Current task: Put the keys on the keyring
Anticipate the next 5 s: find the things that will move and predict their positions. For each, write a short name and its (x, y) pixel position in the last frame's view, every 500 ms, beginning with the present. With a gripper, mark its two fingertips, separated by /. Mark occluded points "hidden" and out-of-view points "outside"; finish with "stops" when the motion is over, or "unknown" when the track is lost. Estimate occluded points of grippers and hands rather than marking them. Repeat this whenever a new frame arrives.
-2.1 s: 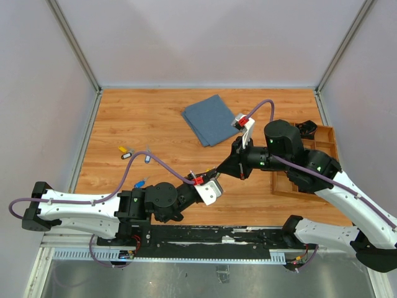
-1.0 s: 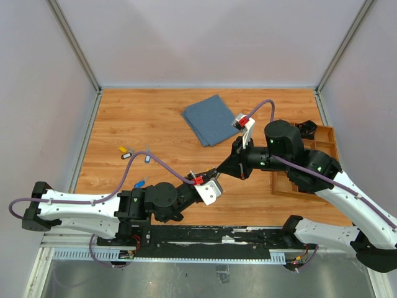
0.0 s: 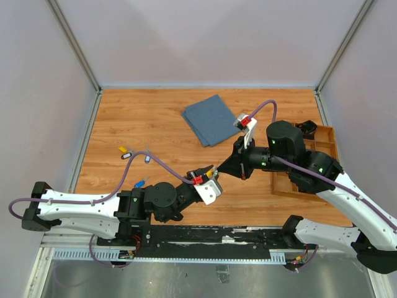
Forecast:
metal keyring: (214, 171) (214, 173) (215, 174) (215, 172) (212, 170) (200, 159) (200, 159) (200, 160) (200, 160) (201, 160) (206, 164)
key with green tag: (216, 171) (217, 173) (217, 173) (218, 169) (218, 170) (217, 171) (215, 171) (215, 171) (215, 170) (221, 171) (230, 164)
robot's left gripper: (214, 166)/(219, 174) (215, 168)/(217, 171) (216, 171)/(216, 171) (216, 171)/(216, 171) (211, 170)/(211, 170) (196, 155)/(196, 155) (198, 158)/(198, 158) (199, 159)/(199, 159) (199, 159)/(199, 159) (200, 160)/(200, 160) (205, 162)/(205, 162)
robot's right gripper: (218, 168)/(218, 168) (218, 168)/(218, 168) (217, 168)/(217, 167) (227, 161)/(231, 157) (235, 160)/(243, 157) (223, 174)/(229, 173) (214, 176)/(220, 176) (214, 176)/(217, 176) (214, 176)/(215, 176) (221, 168)/(221, 168) (231, 162)/(231, 162)

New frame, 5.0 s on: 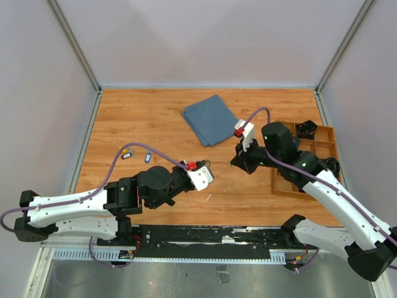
metal keyring: (206, 164) (216, 172) (218, 177) (219, 180) (219, 180) (219, 181) (219, 181) (218, 179) (218, 177) stops
key with green tag: (230, 163) (232, 169) (224, 173) (222, 176) (222, 180) (222, 181) (223, 182) (225, 178) (223, 176) (221, 174) (221, 172)
robot's left gripper: (205, 162)/(205, 162) (213, 170)/(213, 170) (215, 175)/(215, 175) (217, 178)/(217, 178) (217, 179)/(217, 179) (217, 180)/(217, 180) (217, 181)/(217, 181) (215, 177)/(215, 177) stops
robot's right gripper: (231, 162)/(231, 161) (234, 164)/(234, 163) (226, 169)/(226, 169) (222, 172)/(222, 171) (221, 175)/(221, 175) (222, 178)/(222, 177) (223, 180)/(223, 180) (227, 178)/(227, 178) (224, 178)/(224, 177) (222, 173)/(222, 172) (222, 170)/(222, 169)

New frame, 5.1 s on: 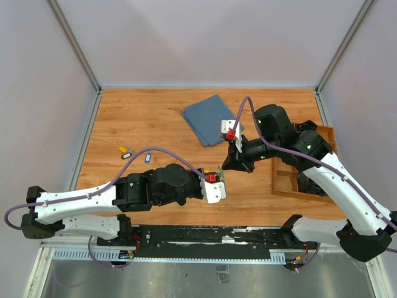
metal keyring: (218, 176) (219, 177) (220, 180) (219, 182) (218, 181) (214, 177) (210, 172) (207, 168) (207, 168) (204, 164) (197, 162)
key with green tag: (221, 172) (222, 173) (222, 178) (221, 181) (223, 180) (227, 177) (225, 174) (224, 167) (225, 164) (225, 180) (218, 204)
key with blue tag: hidden hidden hidden hidden hidden hidden hidden (215, 184) (215, 184) hidden (195, 184)
robot's left gripper: (215, 175)/(215, 175) (216, 176)/(216, 176) (218, 180)/(218, 180) (217, 182)/(217, 182) (215, 177)/(215, 177) (211, 174)/(211, 174) (206, 164)/(206, 164) (204, 162)/(204, 162) (209, 166)/(209, 166) (204, 162)/(204, 162) (195, 159)/(195, 159)
robot's right gripper: (222, 168)/(222, 167) (224, 167)/(224, 167) (222, 175)/(221, 175) (222, 179)/(221, 179) (229, 174)/(229, 173) (229, 174)/(229, 174) (221, 172)/(221, 172) (221, 162)/(221, 161) (229, 160)/(229, 160) (229, 182)/(230, 182) (222, 199)/(223, 199)

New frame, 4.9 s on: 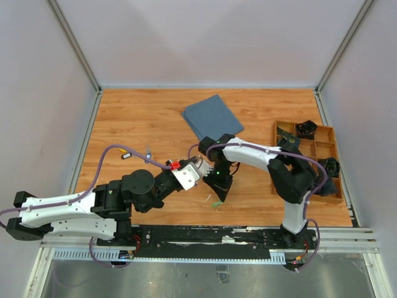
key with green tag: (218, 204) (218, 203) (218, 203) (218, 203) (218, 203) (218, 203) (218, 193) (226, 184) (236, 177) (237, 175) (230, 168)
robot's right gripper: (223, 201)/(223, 200) (220, 188)/(223, 184) (221, 184)/(227, 180) (219, 194)/(224, 192) (220, 197)/(223, 195) (221, 197)/(222, 197) (223, 192)/(223, 192) (222, 168)/(222, 167) (231, 172)/(231, 172) (236, 174)/(236, 174) (230, 162)/(230, 161)

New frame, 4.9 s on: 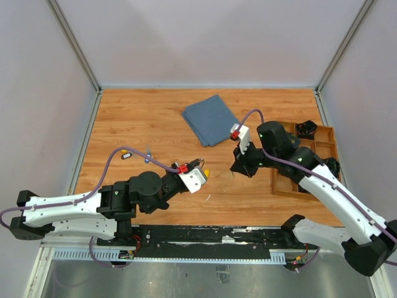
metal keyring: (200, 163) (207, 165) (211, 170) (213, 174) (213, 177) (214, 178) stops
key with green tag: (232, 173) (226, 157) (219, 163) (216, 169) (217, 173) (218, 176) stops
robot's left gripper: (199, 161)/(199, 161) (205, 162)/(205, 162) (210, 168)/(210, 168) (212, 171)/(212, 171) (213, 173)/(213, 173) (213, 175)/(213, 175) stops
robot's right gripper: (231, 168)/(231, 168) (228, 151)/(228, 151) (218, 152)/(218, 151) (215, 168)/(215, 167) (215, 169)/(215, 169) (216, 172)/(216, 171) (216, 174)/(215, 174) stops

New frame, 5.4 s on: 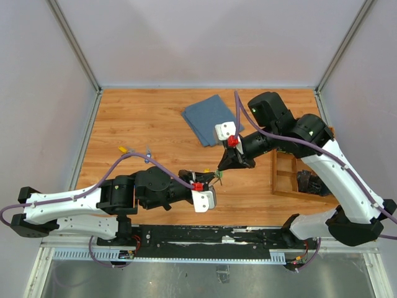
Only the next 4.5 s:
metal keyring: (215, 179) (212, 177) (212, 176) (213, 176) (212, 175) (211, 174) stops
key with green tag: (219, 176) (217, 175) (216, 174) (216, 174) (215, 172) (214, 171) stops
robot's left gripper: (214, 175)/(214, 175) (213, 174)/(213, 174) (212, 174)/(212, 174) (212, 173)/(212, 173) (210, 171)/(210, 171) (210, 171)/(210, 171) stops
robot's right gripper: (218, 169)/(218, 168) (222, 163)/(221, 161) (226, 159)/(229, 150) (224, 151)/(229, 147) (220, 151)/(234, 152) (243, 137)/(261, 141) (216, 151)/(226, 153) (211, 155)/(219, 157) (207, 158)/(214, 160) (208, 158)/(214, 160)

